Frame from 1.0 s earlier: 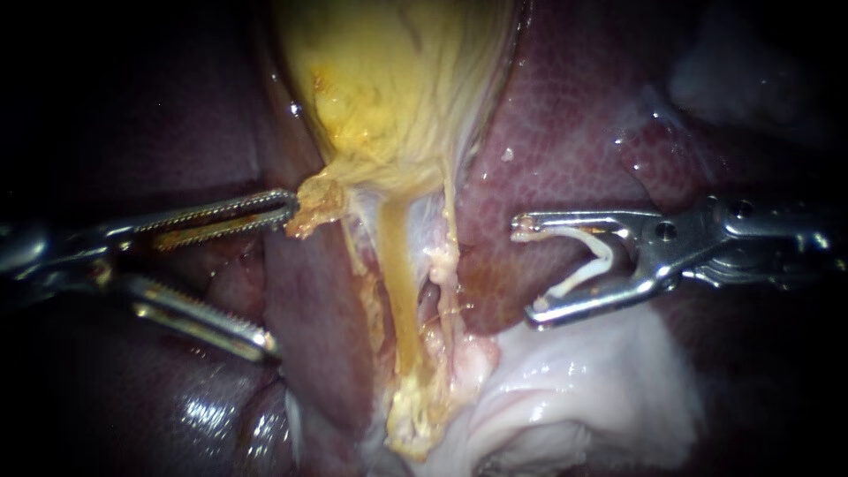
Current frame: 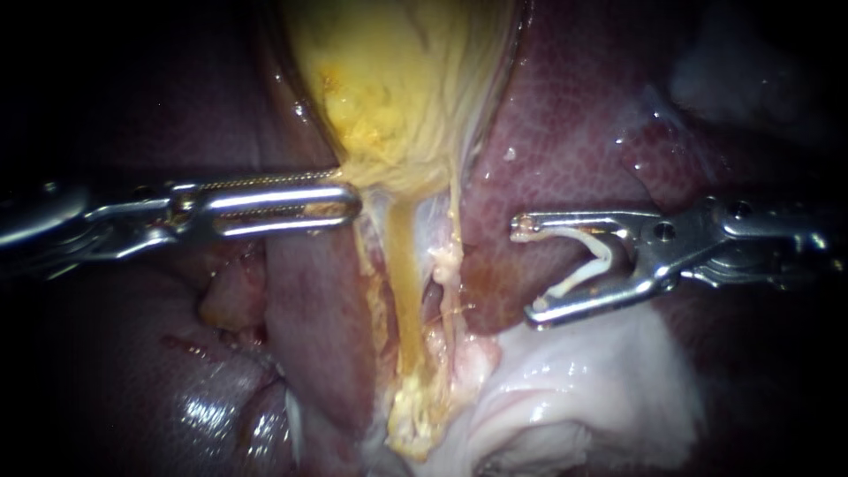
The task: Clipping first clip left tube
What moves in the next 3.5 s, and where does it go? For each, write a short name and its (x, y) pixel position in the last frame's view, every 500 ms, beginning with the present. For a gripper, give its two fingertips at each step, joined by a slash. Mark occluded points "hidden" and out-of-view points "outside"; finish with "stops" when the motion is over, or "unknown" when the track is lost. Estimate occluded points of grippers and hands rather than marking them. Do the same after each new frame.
white surgical clip: (572, 265) (571, 266) (542, 284) (461, 327) (428, 342) (411, 360) (400, 371) (388, 382)
yellow gallbladder with ducts: (400, 117) (392, 117) (379, 113) (377, 113) (378, 115) (380, 114) (383, 114) (387, 114)
left gripper: (348, 182)/(359, 204) (330, 191)/(341, 204) (291, 176)/(300, 191) (285, 176)/(293, 192) (287, 182)/(295, 197) (294, 176)/(303, 190) (307, 173)/(315, 187) (319, 170)/(327, 184)
right gripper: (513, 227)/(529, 319) (511, 229)/(529, 322) (485, 248)/(501, 340) (414, 291)/(421, 374) (390, 309)/(391, 387) (372, 335)/(378, 407) (356, 356)/(364, 412) (341, 376)/(351, 417)

